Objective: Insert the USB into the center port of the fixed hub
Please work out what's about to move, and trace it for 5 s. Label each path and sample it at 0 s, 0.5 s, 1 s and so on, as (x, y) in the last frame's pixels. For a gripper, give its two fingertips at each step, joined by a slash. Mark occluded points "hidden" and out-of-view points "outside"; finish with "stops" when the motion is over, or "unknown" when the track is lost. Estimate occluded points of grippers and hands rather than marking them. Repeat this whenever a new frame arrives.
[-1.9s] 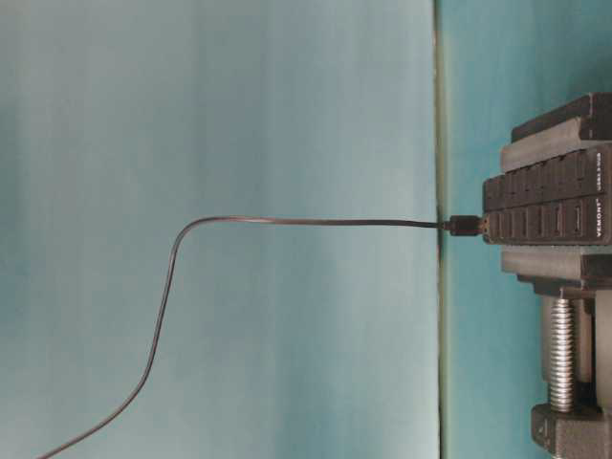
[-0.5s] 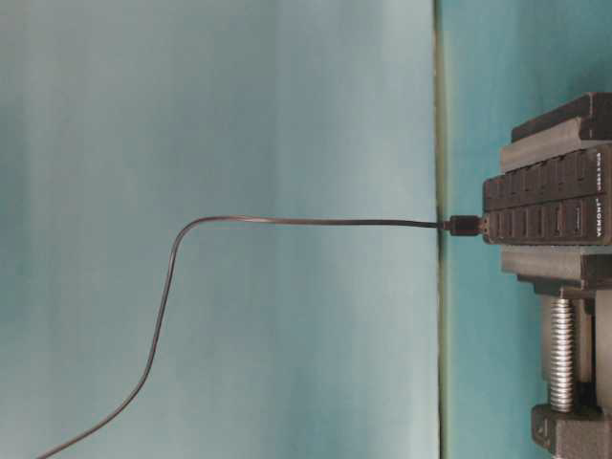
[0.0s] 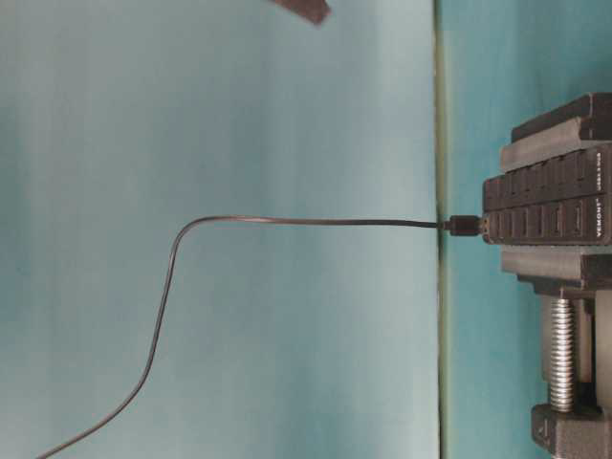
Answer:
black USB plug with cable: (469, 226) (469, 226) (469, 226) (469, 226) (469, 226) (469, 226) (469, 226) (469, 226) (469, 226) (465, 227) (456, 229)
black robot gripper: (323, 18)/(320, 16) (362, 79)/(359, 78) (403, 133)/(400, 132) (429, 166)/(425, 165) (434, 187)/(432, 187) (449, 215)/(450, 215) (455, 235)/(458, 233) (464, 238)/(458, 235) (463, 234)/(457, 233) (454, 235)/(452, 232) (446, 237)/(444, 234)

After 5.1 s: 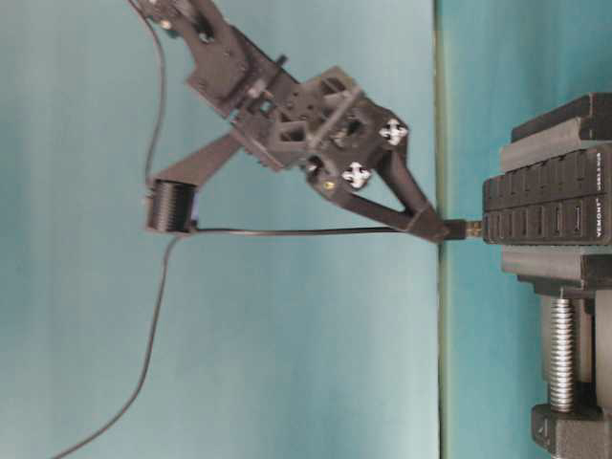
black USB plug with cable: (454, 229) (448, 223) (428, 225) (404, 227) (391, 234) (400, 234) (436, 225) (462, 222) (475, 221) (485, 222) (493, 223)
black robot gripper: (445, 237)/(443, 234) (438, 231)/(436, 230) (415, 232)/(414, 230) (391, 235)/(390, 233) (376, 241)/(375, 238) (386, 241)/(384, 238) (423, 233)/(421, 231) (448, 230)/(446, 228) (462, 230)/(459, 228) (472, 231)/(468, 228) (480, 231)/(476, 228)

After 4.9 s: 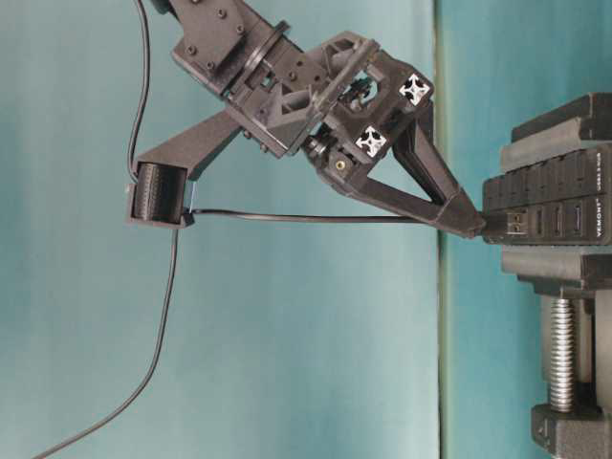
black USB plug with cable: (493, 223) (492, 222) (502, 224) (504, 225) (506, 225) (509, 225) stops
black robot gripper: (480, 231)/(476, 229) (480, 230)/(476, 228) (489, 232)/(485, 229) (491, 234)/(487, 231) (493, 234)/(489, 231) (498, 233)/(493, 231) (501, 233)/(496, 230) (502, 234)/(496, 231) (501, 241)/(485, 237) (503, 241)/(479, 237) (505, 237)/(474, 233)

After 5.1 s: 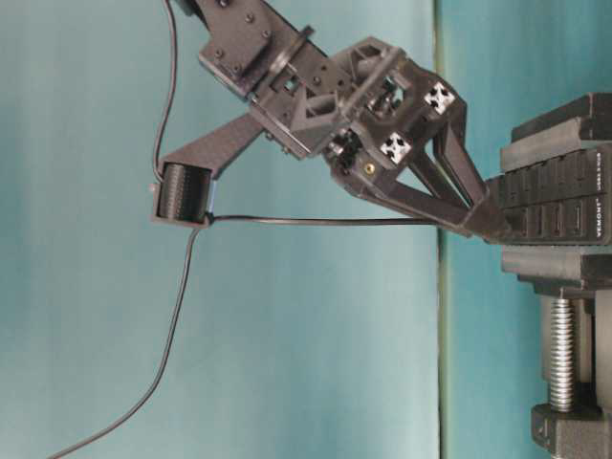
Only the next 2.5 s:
black robot gripper: (505, 235)/(473, 232) (492, 203)/(460, 201) (474, 192)/(444, 193) (471, 192)/(441, 193) (464, 192)/(435, 194) (456, 186)/(428, 187)

